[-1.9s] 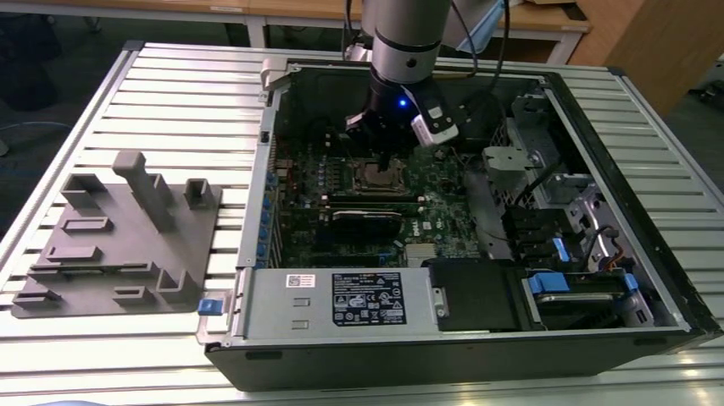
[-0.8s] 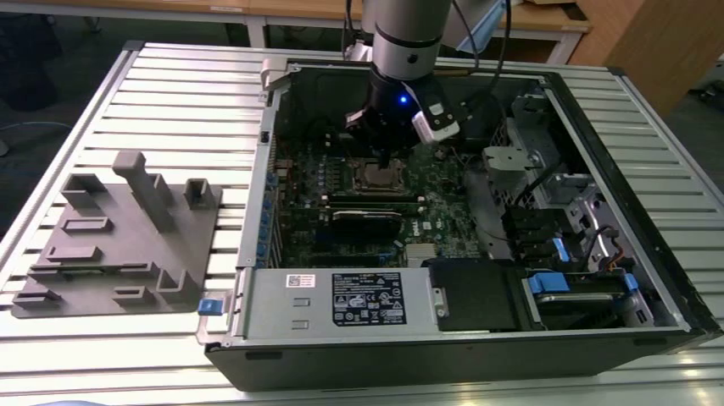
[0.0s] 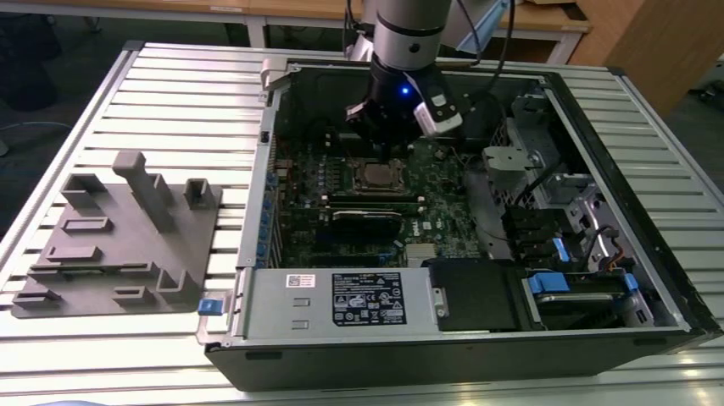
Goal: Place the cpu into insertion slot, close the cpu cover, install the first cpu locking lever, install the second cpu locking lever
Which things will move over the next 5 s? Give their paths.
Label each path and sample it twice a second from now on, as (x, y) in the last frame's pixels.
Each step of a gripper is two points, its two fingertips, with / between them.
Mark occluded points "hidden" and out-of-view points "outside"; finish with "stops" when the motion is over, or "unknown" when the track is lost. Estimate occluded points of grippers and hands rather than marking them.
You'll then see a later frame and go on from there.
gripper: (384, 165)/(383, 165) (384, 162)/(384, 162) (385, 161)/(384, 161) (382, 162)/(381, 162) (373, 162)/(372, 162) (366, 162)/(366, 162) (366, 161)/(366, 161) (365, 161)/(365, 161) (357, 161)/(356, 161) (347, 161)/(347, 161) (347, 161)/(347, 161)

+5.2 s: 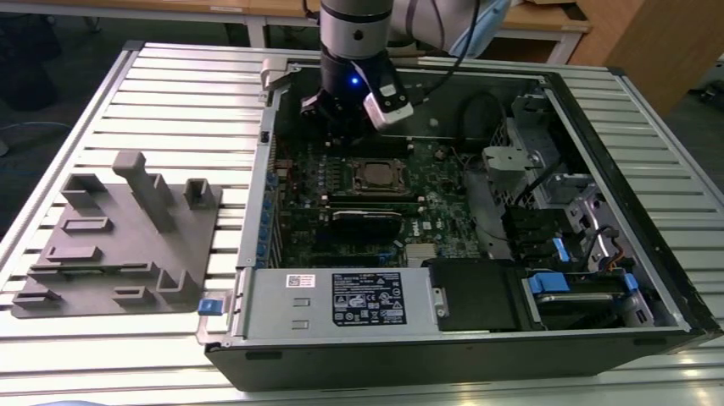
gripper: (347, 161)/(347, 161) (347, 159)/(347, 159) (340, 159)/(340, 159) (333, 158)/(333, 158) (330, 154)/(330, 154) (330, 153)/(330, 153) (330, 147)/(330, 147) stops

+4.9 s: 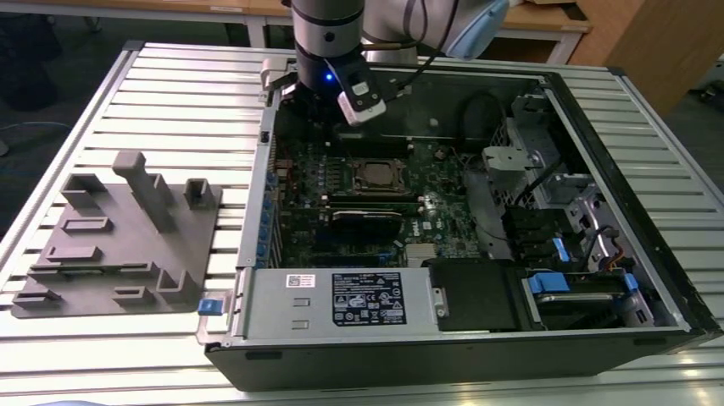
metal cpu locking lever: (343, 147) (343, 147) (343, 147) (343, 147) (347, 145) (354, 143) (365, 147) (372, 149) stops
gripper: (329, 143)/(329, 143) (329, 141)/(329, 141) (329, 141)/(329, 141) (335, 141)/(334, 141) (342, 141)/(342, 141) (350, 141)/(349, 141) (357, 141)/(357, 141) (358, 141)/(358, 141) (360, 142)/(359, 142) stops

